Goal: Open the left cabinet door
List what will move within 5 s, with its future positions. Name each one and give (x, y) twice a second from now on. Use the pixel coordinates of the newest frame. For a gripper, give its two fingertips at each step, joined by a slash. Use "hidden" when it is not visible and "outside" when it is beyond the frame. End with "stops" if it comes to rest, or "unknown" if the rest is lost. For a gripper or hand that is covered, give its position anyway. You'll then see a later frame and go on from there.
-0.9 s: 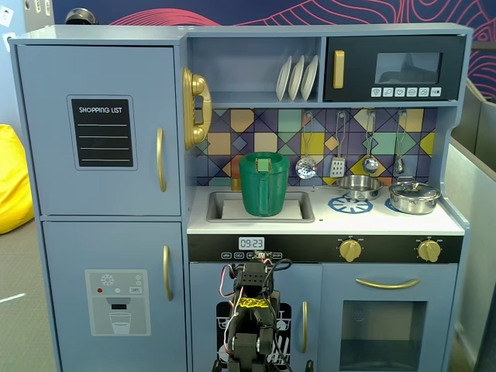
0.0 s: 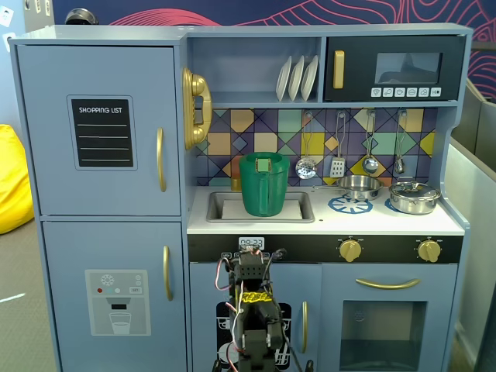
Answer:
blue cabinet door with shopping list: (102, 131) (102, 131) (102, 131) (102, 131) (102, 131) (102, 131) (102, 131) (102, 132) (95, 137) stops
gripper: (259, 325)/(256, 325) (241, 281)/(238, 281) (216, 225)/(214, 226) (186, 191)/(184, 192) (168, 168)/(164, 171) (157, 168)/(153, 170) (166, 160)/(162, 162) (154, 166)/(150, 168) (125, 171)/(122, 174) (142, 172)/(140, 175) (184, 165)/(182, 167)

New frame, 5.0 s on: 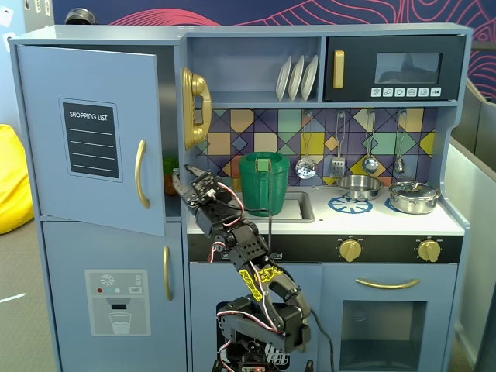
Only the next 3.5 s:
blue cabinet door with shopping list: (94, 138) (93, 138) (80, 143) (73, 146) stops
gripper: (184, 165)/(182, 167) (172, 175)/(171, 176) (131, 186)/(130, 187) (124, 185)/(123, 187) (219, 202)/(218, 203) (258, 302)/(256, 302) (262, 331)/(260, 331) (264, 330)/(263, 330)

